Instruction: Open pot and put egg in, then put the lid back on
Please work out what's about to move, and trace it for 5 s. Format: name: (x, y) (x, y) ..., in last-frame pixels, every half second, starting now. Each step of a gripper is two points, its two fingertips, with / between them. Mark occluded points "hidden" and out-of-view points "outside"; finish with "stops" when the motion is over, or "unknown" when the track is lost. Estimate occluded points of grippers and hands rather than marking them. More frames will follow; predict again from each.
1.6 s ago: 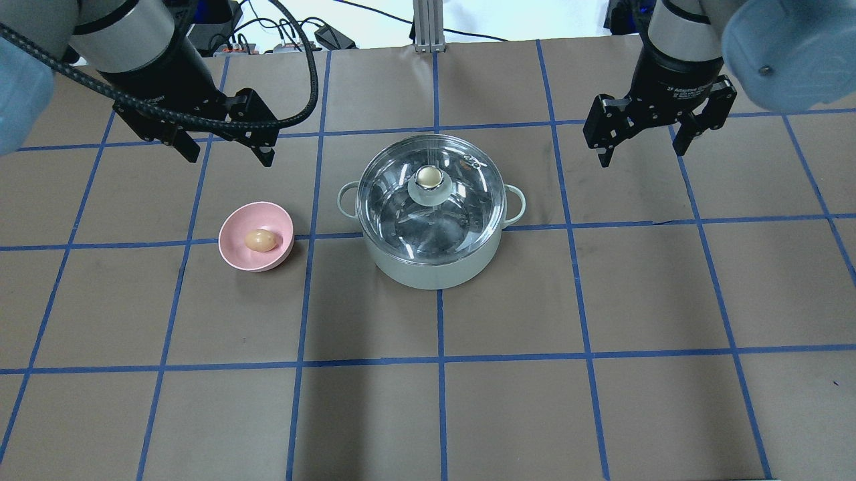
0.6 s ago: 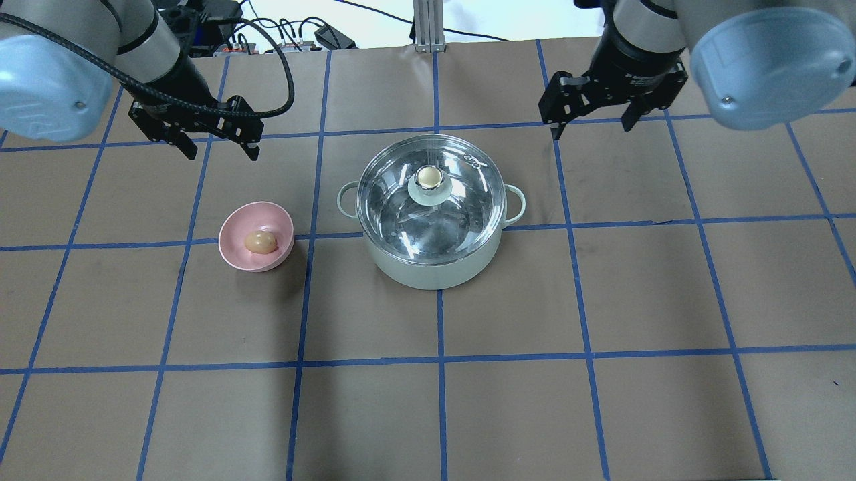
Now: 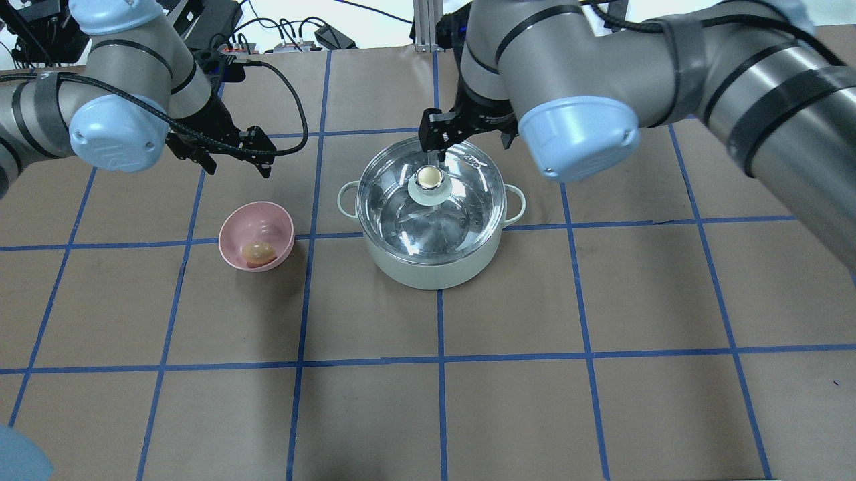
glass pot lid: (431, 199) (431, 199) (431, 199) (431, 199) (439, 194) (467, 177) (495, 160) (574, 146) (640, 145) (666, 149) (668, 153)
robot's left gripper: (216, 171)/(266, 173) (220, 216)/(268, 215) (229, 243)/(275, 239) (233, 244)/(278, 240) stops
robot's right gripper: (445, 157)/(505, 147) (407, 169)/(461, 153) (410, 185)/(461, 169) (412, 187)/(455, 174) (410, 187)/(448, 175) (415, 184)/(443, 176) (442, 151)/(472, 144) (566, 127)/(599, 121) (637, 121)/(672, 113) (652, 131)/(688, 122) (654, 133)/(690, 125)

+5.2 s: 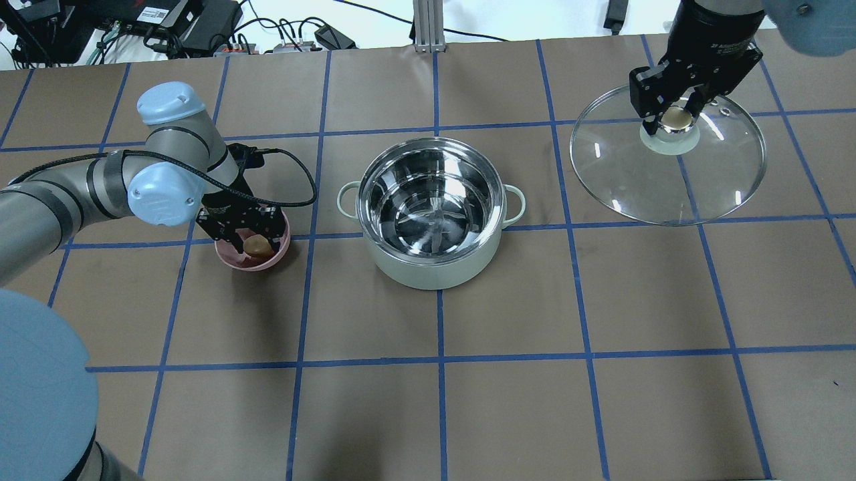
brown egg: (257, 246) (255, 239) (252, 226) (268, 202) (346, 187) (424, 188) (400, 223) (397, 231) (400, 237) stops
glass pot lid: (669, 154) (670, 153) (677, 151) (693, 149) (707, 148) (718, 147) (721, 147) (718, 144) (630, 147) (527, 162) (459, 188)
robot's left gripper: (239, 248)/(281, 245) (247, 251)/(276, 249) (240, 230)/(270, 228) (244, 207)/(276, 204) (329, 191)/(364, 185) (411, 191)/(446, 185) (405, 187)/(458, 179) (347, 171)/(399, 166) (237, 174)/(295, 170) (210, 186)/(273, 182) (194, 186)/(267, 185)
robot's right gripper: (654, 134)/(690, 126) (655, 135)/(691, 126) (660, 134)/(696, 125) (682, 132)/(717, 124) (698, 131)/(733, 122) (707, 131)/(743, 122) (710, 130)/(746, 121) (708, 128)/(744, 119) (647, 121)/(680, 112) (503, 152)/(534, 138) (437, 176)/(465, 162)

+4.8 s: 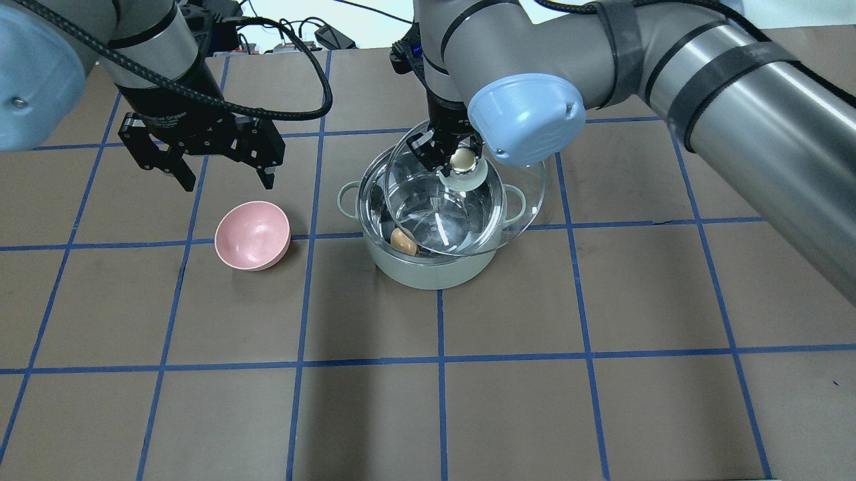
glass pot lid: (465, 186) (446, 192) (434, 197) stops
robot's left gripper: (197, 186)/(268, 183) (195, 183)/(269, 181) (209, 162)/(281, 161) stops
robot's right gripper: (451, 172)/(479, 157) (429, 182)/(456, 169) (417, 186)/(443, 174) (415, 189)/(441, 176) (415, 190)/(441, 178) (415, 189)/(440, 176) (415, 190)/(440, 177) (410, 187)/(441, 171) (412, 176)/(442, 160) (483, 144)/(530, 126) (603, 121)/(668, 111)

